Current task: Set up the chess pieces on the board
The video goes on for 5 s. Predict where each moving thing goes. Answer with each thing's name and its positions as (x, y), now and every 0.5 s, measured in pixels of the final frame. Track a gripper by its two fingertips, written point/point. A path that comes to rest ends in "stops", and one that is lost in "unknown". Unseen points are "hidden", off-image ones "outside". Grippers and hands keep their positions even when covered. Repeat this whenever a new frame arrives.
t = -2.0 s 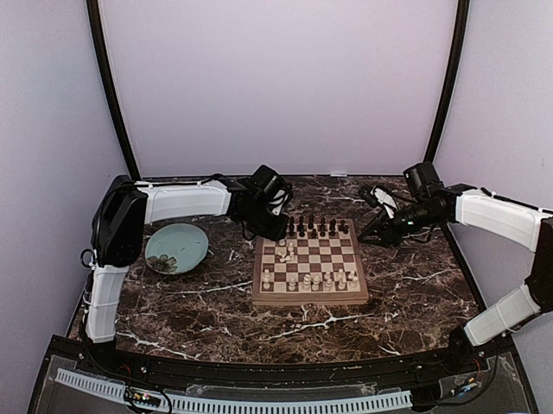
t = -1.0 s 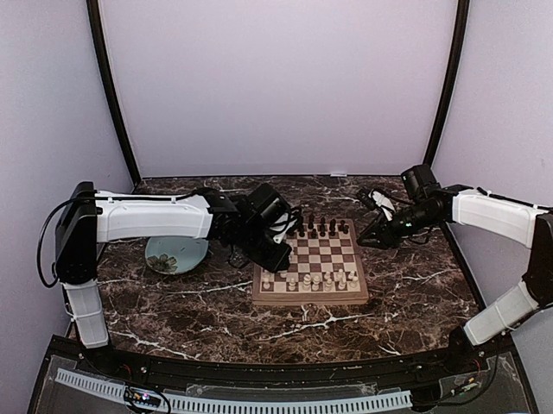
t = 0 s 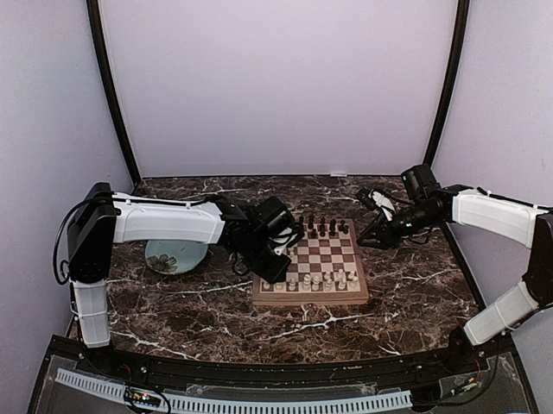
robot's left gripper: (280, 278)/(283, 280) (281, 277)/(284, 279) (281, 279)/(285, 281) (279, 279)/(285, 282) (280, 275)/(287, 280) (283, 248)/(292, 252) (286, 235)/(294, 237) (290, 242)/(297, 244) (293, 245)/(297, 246) (296, 241)/(299, 243) (279, 265)/(282, 267)

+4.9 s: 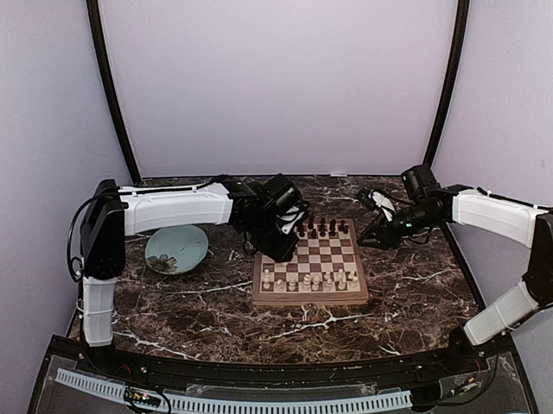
robot's left gripper: (285, 256)/(289, 258) (279, 267)/(282, 269) (282, 269)/(286, 271) (282, 272)/(286, 274) (282, 271)/(287, 273) (281, 271)/(287, 275) (283, 253)/(295, 259) (240, 180)/(255, 182) (232, 196)/(246, 197) stops
robot's right gripper: (359, 242)/(362, 236) (359, 242)/(362, 236) (359, 242)/(362, 236) (358, 243)/(362, 236) (358, 243)/(362, 236) (358, 243)/(362, 236) (358, 243)/(362, 237) (320, 243)/(322, 235) (295, 251)/(297, 244) (291, 254)/(295, 246) (290, 256)/(293, 251)

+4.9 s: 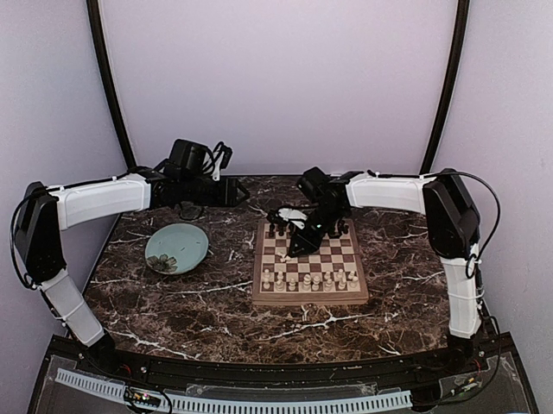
white pawn: (291, 255) (297, 258) (305, 263) (311, 268) (315, 272) stops
robot's left gripper: (235, 196)/(248, 195) (236, 196)/(249, 195) (242, 207)/(254, 206) stops
robot's right gripper: (290, 256)/(293, 251) (297, 256)/(299, 253) (303, 255)/(305, 252) (311, 268)/(312, 265) (315, 271)/(316, 267) (314, 272)/(315, 268) (316, 274)/(317, 271) (316, 276)/(317, 270) (312, 266)/(314, 259) (300, 253)/(303, 247) (291, 261)/(294, 254)

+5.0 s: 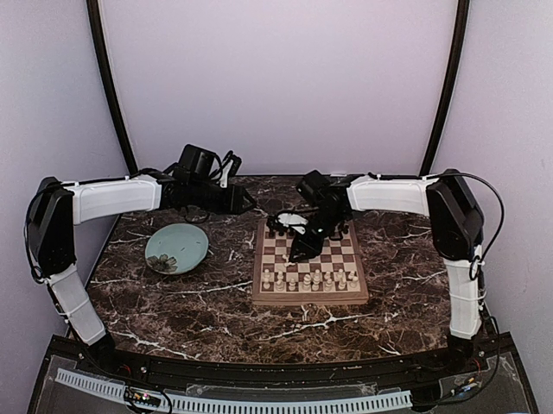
white pawn: (287, 258) (286, 258) (288, 262) (286, 251) (283, 244) (283, 242) (283, 242) (283, 243) (283, 244) (280, 244) (275, 238)
white pawn: (289, 263) (289, 264) (292, 267) (291, 257) (288, 250) (287, 248) (287, 248) (287, 248) (287, 249) (292, 253) (301, 259)
robot's left gripper: (243, 205)/(255, 205) (243, 205)/(255, 205) (249, 211)/(261, 209) (264, 223)/(272, 218) (273, 233)/(280, 226) (279, 244)/(286, 236) (282, 243)/(286, 238) (283, 243)/(287, 238) (283, 244)/(285, 242) (279, 244)/(281, 243) (274, 237)/(276, 236)
robot's right gripper: (291, 261)/(294, 254) (290, 265)/(291, 260) (295, 267)/(296, 263) (293, 255)/(295, 251) (290, 248)/(291, 245) (290, 248)/(291, 244) (290, 248)/(291, 244) (290, 248)/(291, 244) (289, 248)/(291, 244) (292, 252)/(294, 248) (308, 259)/(309, 255)

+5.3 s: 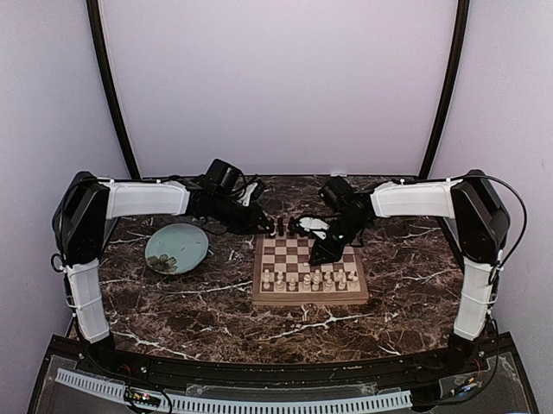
white pawn: (271, 233) hidden hidden hidden (289, 275) stops
robot's left gripper: (270, 231)/(273, 231) (287, 236)/(290, 238) (299, 257)/(301, 260) (295, 266)/(297, 269) (293, 270)/(295, 273) (293, 271)/(295, 274) (292, 273)/(295, 277) (292, 271)/(297, 278) (290, 261)/(297, 270) (271, 204)/(280, 211) (259, 203)/(270, 206)
robot's right gripper: (311, 264)/(313, 259) (325, 240)/(328, 233) (346, 232)/(350, 226) (345, 234)/(349, 228) (345, 235)/(349, 229) (345, 236)/(349, 230) (345, 236)/(349, 230) (345, 236)/(349, 230) (344, 239)/(348, 232) (318, 251)/(321, 245) (313, 259)/(316, 250)

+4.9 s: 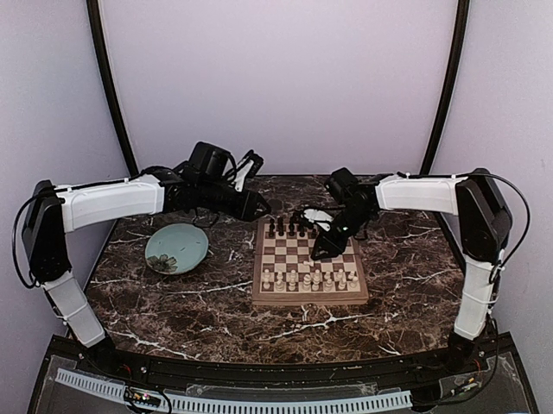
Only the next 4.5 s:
white pawn: (308, 264) (308, 264) (308, 264) (305, 253) (299, 235) (297, 225) (297, 223) hidden hidden (296, 229)
robot's left gripper: (260, 207)/(271, 211) (258, 198)/(269, 202) (257, 198)/(269, 202) (256, 198)/(268, 201) (273, 211)/(281, 211) (290, 219)/(294, 216) (291, 226)/(295, 221) (293, 228)/(296, 224) stops
robot's right gripper: (313, 258)/(316, 250) (311, 263)/(315, 254) (311, 268)/(314, 260) (310, 266)/(312, 261) (300, 238)/(301, 233) (300, 228)/(301, 224) stops

